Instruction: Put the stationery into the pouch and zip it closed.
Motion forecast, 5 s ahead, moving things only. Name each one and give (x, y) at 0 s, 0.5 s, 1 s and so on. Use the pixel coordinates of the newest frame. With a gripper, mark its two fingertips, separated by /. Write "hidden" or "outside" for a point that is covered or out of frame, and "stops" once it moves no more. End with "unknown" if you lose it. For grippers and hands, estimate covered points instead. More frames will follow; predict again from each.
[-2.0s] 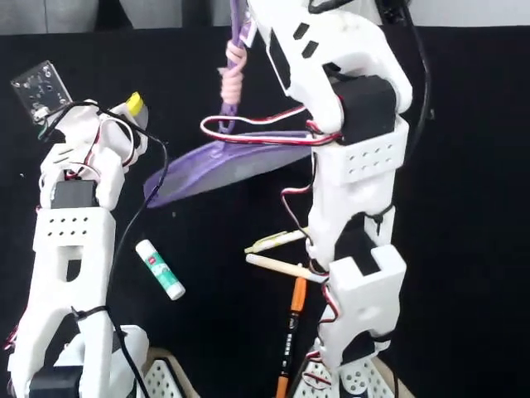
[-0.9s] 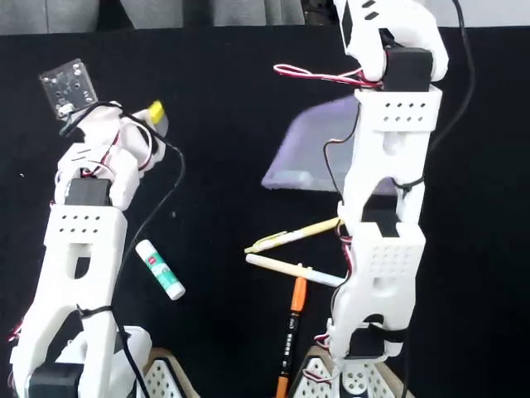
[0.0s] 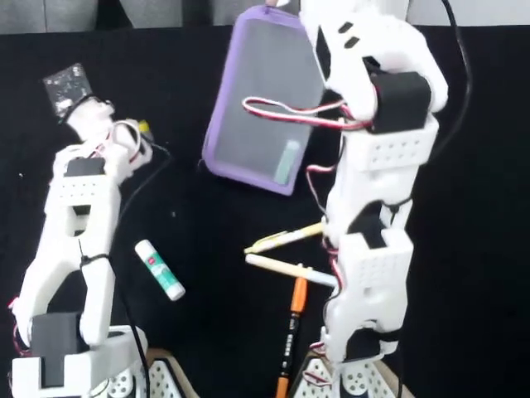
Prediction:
purple mesh zipper pouch: (263, 99) (258, 129) (272, 156) (281, 158) (280, 145) (281, 134) (263, 132) (214, 144) (230, 130) (240, 126) (240, 126)
left gripper: (137, 124)/(145, 121) (131, 122)/(137, 119) (131, 122)/(137, 119) (131, 122)/(137, 119) (131, 122)/(137, 118) (130, 121)/(137, 118) (130, 121)/(137, 118) (125, 121)/(132, 118) (111, 122)/(121, 118) (108, 146)/(126, 137) (128, 210)/(158, 184)

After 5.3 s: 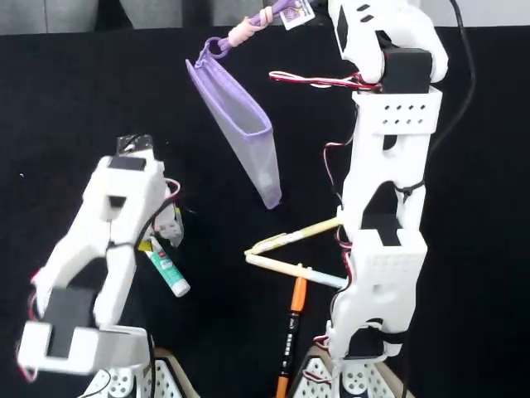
purple mesh zipper pouch: (240, 126) (240, 126) (240, 126) (240, 126) (240, 126) (247, 124) (257, 119) (258, 118) (255, 120) (247, 124) (243, 126)
green and white glue stick: (166, 267) (164, 268) (163, 269) (164, 266) (155, 210) (173, 145) (212, 96) (221, 77) (231, 75) (234, 84) (245, 104)
left gripper: (141, 248)/(177, 212) (135, 255)/(170, 219) (133, 258)/(170, 221) (139, 254)/(170, 230) (135, 195)/(157, 182) (150, 125)/(175, 116) (184, 71)/(216, 67) (188, 51)/(224, 48) (200, 48)/(234, 47) (213, 57)/(248, 59) (229, 82)/(263, 86)

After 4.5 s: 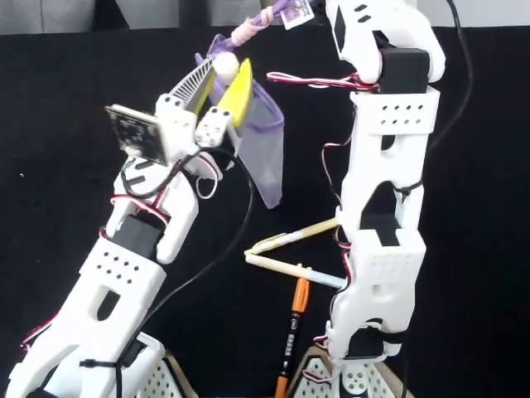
purple mesh zipper pouch: (247, 124) (243, 126) (246, 126) (270, 154) (278, 168) (261, 132) (287, 91) (316, 99) stops
green and white glue stick: (234, 84) (245, 104) hidden hidden (296, 170) (284, 158) (294, 133) (305, 138) stops
left gripper: (213, 57)/(248, 59) (229, 82)/(263, 86) (184, 56)/(221, 56) (212, 148)/(245, 153) (208, 192)/(241, 202) (203, 205)/(237, 217) (252, 262)/(282, 273) (280, 290)/(305, 300) (287, 287)/(310, 294) (286, 289)/(306, 295) (282, 285)/(300, 292)

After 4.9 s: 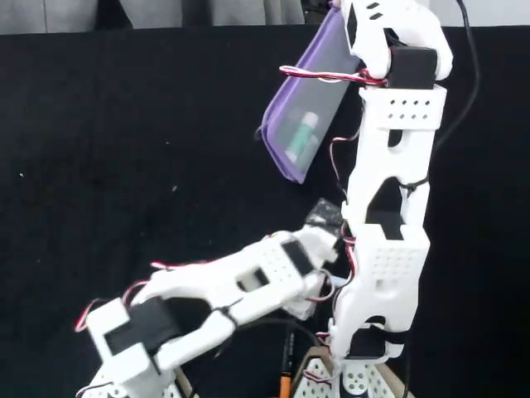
purple mesh zipper pouch: (315, 98) (320, 97) (324, 96) (325, 96) (310, 94) (273, 102) (268, 156) (310, 187) (322, 199) (308, 197) (306, 192)
green and white glue stick: (301, 137) (304, 138) (306, 139) (306, 139) (300, 139) (282, 145) hidden (303, 189) (299, 188) hidden hidden
orange and black marker: (290, 338) (268, 312) (245, 286) (216, 216) (200, 147) (141, 140) (123, 144) (106, 143) (108, 143) (137, 145) (168, 154)
left gripper: (286, 290)/(304, 297) (268, 264)/(286, 271) (250, 237)/(269, 246) (204, 172)/(224, 175) (179, 116)/(198, 114) (110, 123)/(126, 115) (86, 131)/(101, 122) (67, 135)/(80, 125) (66, 136)/(80, 125) (92, 136)/(109, 125) (120, 143)/(141, 134)

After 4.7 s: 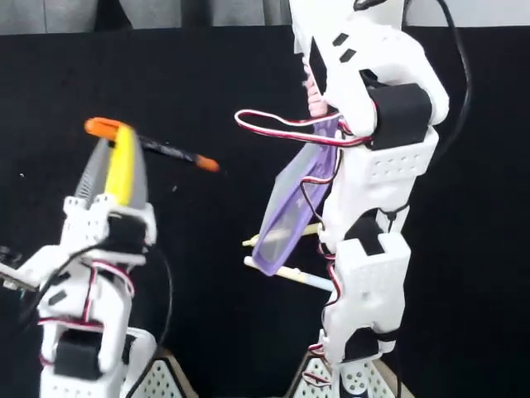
purple mesh zipper pouch: (303, 194) (308, 190) (312, 187) (316, 184) (308, 181) (277, 170) (281, 169) (285, 170) (275, 152) (256, 120) (266, 95)
green and white glue stick: hidden hidden hidden hidden hidden (284, 176) (288, 175) (293, 172) (287, 166) (274, 159) (271, 145)
orange and black marker: (152, 146) (178, 160) (203, 173) (232, 190) (260, 206) (232, 173) (236, 176) (258, 181) (252, 164) (227, 134) (258, 99)
left gripper: (105, 137)/(125, 126) (130, 147)/(152, 139) (154, 157)/(179, 152) (187, 170)/(214, 169) (235, 183)/(258, 189) (210, 156)/(232, 160) (215, 157)/(238, 162) (228, 152)/(255, 159) (211, 153)/(240, 159) (173, 161)/(203, 161) (198, 213)/(222, 222)

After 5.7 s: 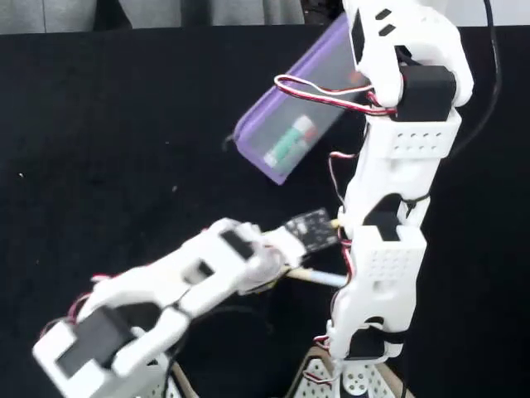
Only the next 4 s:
purple mesh zipper pouch: (306, 100) (302, 97) (303, 103) (287, 107) (256, 115) (264, 150) (310, 171) (295, 182) (282, 189)
green and white glue stick: (289, 142) (287, 142) (288, 142) (279, 144) (265, 153) (271, 167) (278, 170) (275, 174) (267, 178)
orange and black marker: (326, 110) (319, 106) (324, 112) (304, 107) (259, 96) (261, 143) (323, 207) (304, 222) (281, 231)
peach and pale blue pen: (300, 274) (302, 266) (273, 206) (204, 116) (141, 95) (95, 86) (82, 85) (89, 92) (104, 102)
left gripper: (275, 251)/(269, 287) (278, 257)/(278, 279) (248, 224)/(255, 239) (182, 159)/(198, 168) (136, 136)/(152, 137) (107, 130)/(122, 125) (100, 126)/(116, 119) (110, 131)/(126, 126) (126, 143)/(145, 138)

